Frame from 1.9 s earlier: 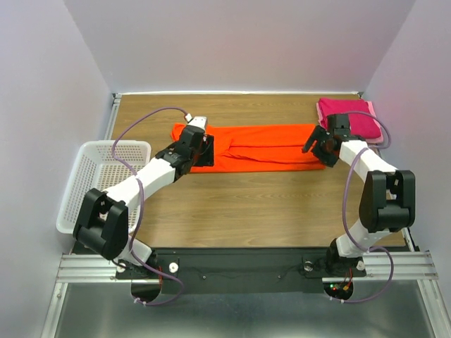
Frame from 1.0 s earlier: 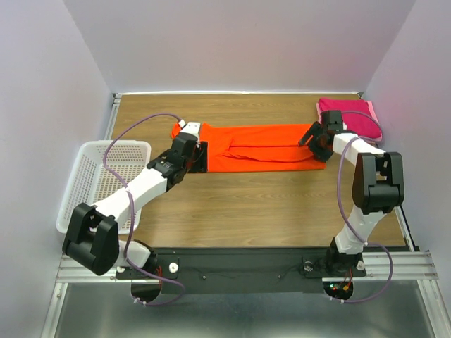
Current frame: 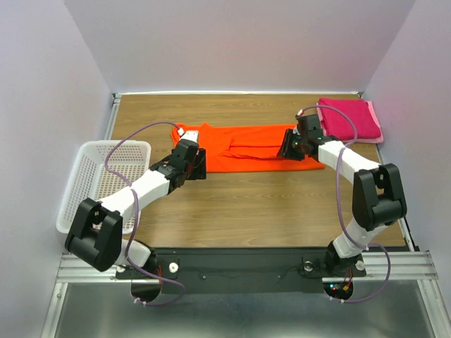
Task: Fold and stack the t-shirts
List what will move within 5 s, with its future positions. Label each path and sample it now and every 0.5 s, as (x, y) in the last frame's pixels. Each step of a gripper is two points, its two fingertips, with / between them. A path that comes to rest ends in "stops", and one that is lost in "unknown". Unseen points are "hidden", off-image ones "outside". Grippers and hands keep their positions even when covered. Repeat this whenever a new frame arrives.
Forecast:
orange t-shirt: (246, 149) (246, 149) (246, 149) (246, 149) (246, 149) (246, 149) (246, 150) (243, 152) (227, 155) stops
robot's left gripper: (187, 171)/(203, 171) (187, 171)/(203, 172) (180, 173)/(196, 172) (178, 163)/(181, 163) (173, 166)/(175, 166) (174, 158)/(186, 154) (185, 156)/(198, 153) (188, 140)/(200, 139) (185, 118)/(198, 119) (179, 115)/(195, 114) (226, 191)/(235, 192)
robot's right gripper: (277, 155)/(282, 156) (271, 157)/(274, 157) (274, 143)/(277, 143) (311, 152)/(312, 153) (318, 166)/(318, 166) (316, 154)/(320, 157) (301, 162)/(311, 165) (285, 194)/(297, 196) (229, 237)/(242, 233) (257, 183)/(267, 182) (275, 190)/(281, 190)

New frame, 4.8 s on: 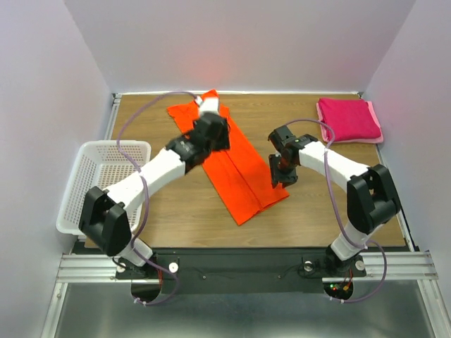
orange t-shirt: (227, 156) (227, 156) (223, 165) (222, 168) (222, 168) (222, 168) (222, 168) (222, 168) (222, 170) (220, 166) (217, 152)
robot's left gripper: (211, 141)/(225, 140) (234, 208)/(241, 209) (222, 218)/(228, 218) (207, 231)/(222, 228) (205, 239)/(218, 235) (215, 236)/(217, 235) (218, 234)/(219, 234) (219, 234)/(219, 234) (216, 236)/(217, 236) (214, 228)/(215, 228) (196, 180)/(196, 180)
robot's right gripper: (274, 187)/(282, 186) (276, 194)/(282, 194) (267, 215)/(272, 215) (267, 199)/(278, 199) (270, 207)/(281, 206) (268, 213)/(278, 212) (266, 218)/(274, 217) (267, 221)/(269, 221) (270, 221)/(270, 221) (272, 209)/(272, 209) (252, 165)/(252, 165)

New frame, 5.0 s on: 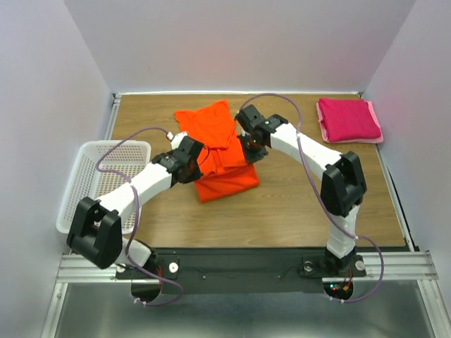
robot's left gripper: (194, 177)/(195, 177) (186, 158)/(187, 158) (188, 152)/(188, 152) (187, 154)/(187, 154) (173, 155)/(190, 151) (173, 161)/(188, 157) (174, 169)/(189, 165) (194, 165)/(204, 163) (201, 163)/(205, 162) (194, 149)/(198, 148) (185, 138)/(192, 136)
robot's right gripper: (251, 162)/(251, 162) (243, 148)/(243, 148) (245, 145)/(245, 145) (243, 144)/(243, 144) (243, 144)/(248, 143) (240, 146)/(244, 145) (230, 132)/(234, 132) (235, 134)/(249, 133) (259, 148)/(277, 147) (266, 155)/(283, 155) (260, 157)/(277, 157)

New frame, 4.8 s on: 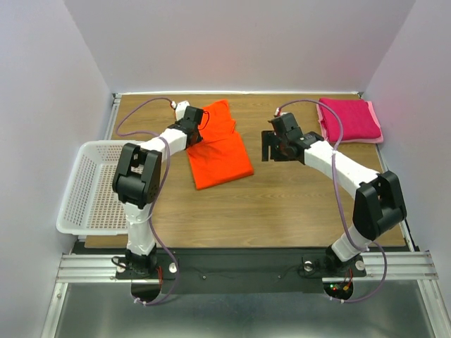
orange t-shirt: (214, 145) (214, 145) (214, 145) (215, 146) (215, 146) (215, 146) (219, 147) (229, 157) stops
robot's left gripper: (189, 141)/(193, 139) (180, 150)/(194, 144) (204, 179)/(204, 179) (203, 186)/(203, 186) (198, 170)/(198, 170) (192, 152)/(192, 152) (194, 149)/(194, 149) (193, 153)/(203, 148) (207, 183)/(212, 182) (207, 191)/(209, 190) (197, 193)/(209, 190)
robot's right gripper: (265, 156)/(283, 156) (250, 153)/(263, 154) (238, 164)/(238, 164) (241, 175)/(241, 175) (236, 148)/(236, 148) (227, 132)/(227, 132) (238, 144)/(238, 144) (252, 147)/(253, 147) (236, 186)/(237, 186) (228, 198)/(228, 198) (229, 190)/(231, 189)

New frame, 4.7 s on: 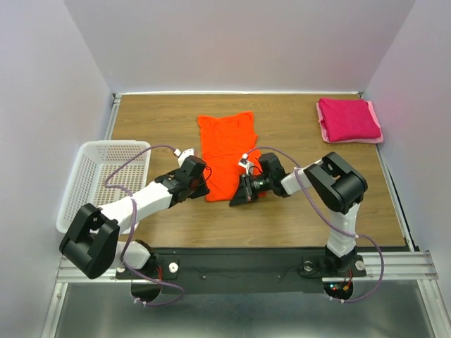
robot's left gripper: (204, 191)/(207, 190) (197, 196)/(209, 192) (200, 199)/(208, 197) (201, 200)/(209, 199) (206, 198)/(210, 197) (209, 197)/(209, 197) (209, 197)/(209, 197) (209, 197)/(209, 197) (209, 198)/(209, 198) (209, 200)/(209, 200) (211, 208)/(211, 208)
robot's right gripper: (230, 204)/(230, 204) (231, 176)/(240, 174) (250, 179)/(264, 181) (253, 186)/(267, 188) (258, 189)/(271, 192) (261, 193)/(271, 196) (259, 188)/(266, 190) (260, 191)/(266, 192) (261, 190)/(268, 191) (265, 190)/(265, 190) (274, 208)/(274, 208)

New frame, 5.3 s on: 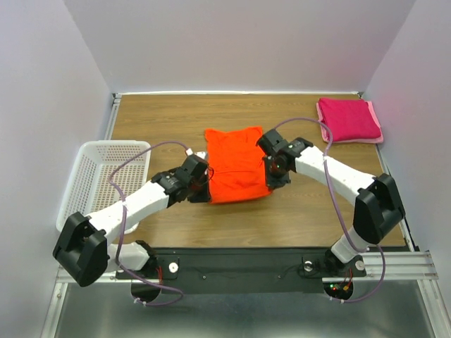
orange t-shirt: (237, 165) (237, 153) (235, 149) (234, 148) (235, 148) (235, 147) (236, 145) stops
robot's left gripper: (209, 199)/(209, 199) (205, 157)/(205, 157) (202, 142)/(202, 142) (201, 135)/(201, 135) (203, 132)/(204, 132) (204, 132)/(204, 132) (190, 128)/(204, 127) (193, 120)/(207, 120) (213, 123)/(218, 124) (214, 126)/(222, 126) (209, 135)/(218, 134)
robot's right gripper: (272, 188)/(272, 188) (270, 148)/(270, 148) (265, 132)/(265, 132) (262, 131)/(262, 131) (263, 131)/(263, 131) (262, 133)/(262, 133) (267, 128)/(274, 129) (265, 118)/(272, 118) (247, 126)/(249, 126) (261, 123)/(263, 124) (254, 131)/(256, 132)

